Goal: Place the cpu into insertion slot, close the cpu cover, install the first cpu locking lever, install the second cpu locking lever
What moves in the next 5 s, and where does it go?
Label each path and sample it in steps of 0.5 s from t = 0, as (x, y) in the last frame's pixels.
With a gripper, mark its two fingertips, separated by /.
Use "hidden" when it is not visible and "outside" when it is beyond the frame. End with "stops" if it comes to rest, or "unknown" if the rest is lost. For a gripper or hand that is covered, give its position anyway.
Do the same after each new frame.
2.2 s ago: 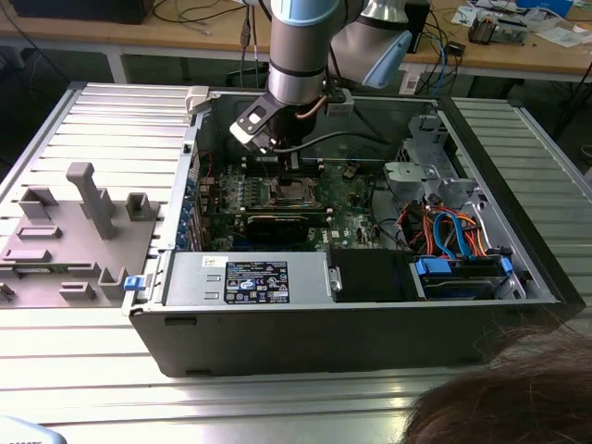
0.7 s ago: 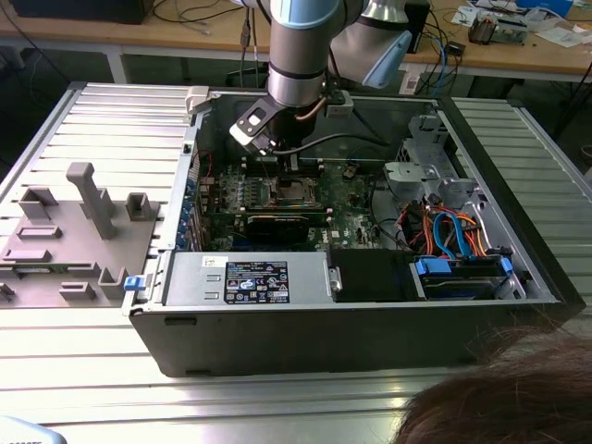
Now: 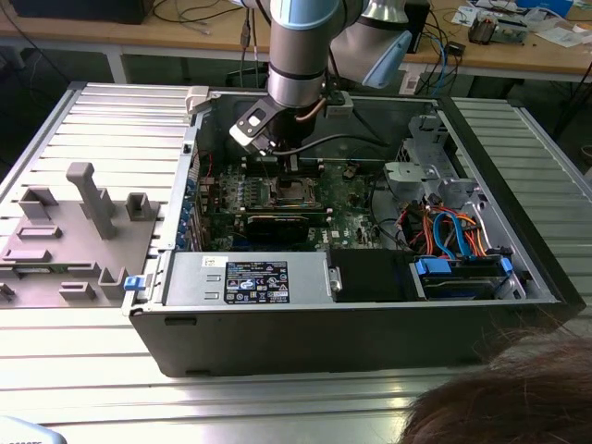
gripper: (284, 186)/(283, 185) (283, 186)/(283, 186) (283, 186)/(283, 186) (283, 187)/(283, 187) (282, 187)/(282, 187) (280, 189)/(280, 188) (280, 189)/(280, 189) (286, 189)/(286, 189) (292, 188)/(292, 188) (297, 188)/(297, 188) (302, 188)/(302, 188)

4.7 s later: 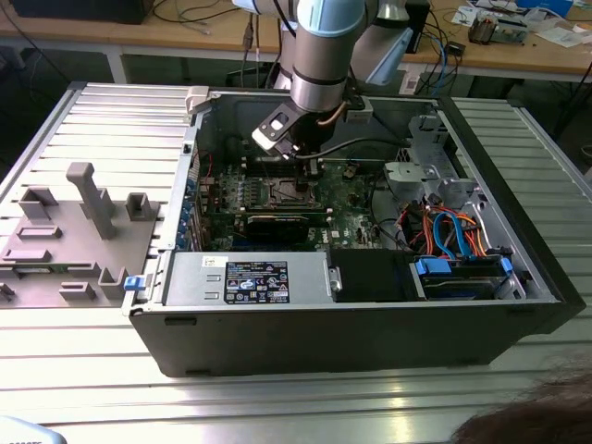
gripper: (300, 188)/(300, 188) (303, 188)/(303, 188) (306, 187)/(306, 187) (308, 186)/(308, 186) (309, 182)/(309, 182) (310, 177)/(310, 177) stops

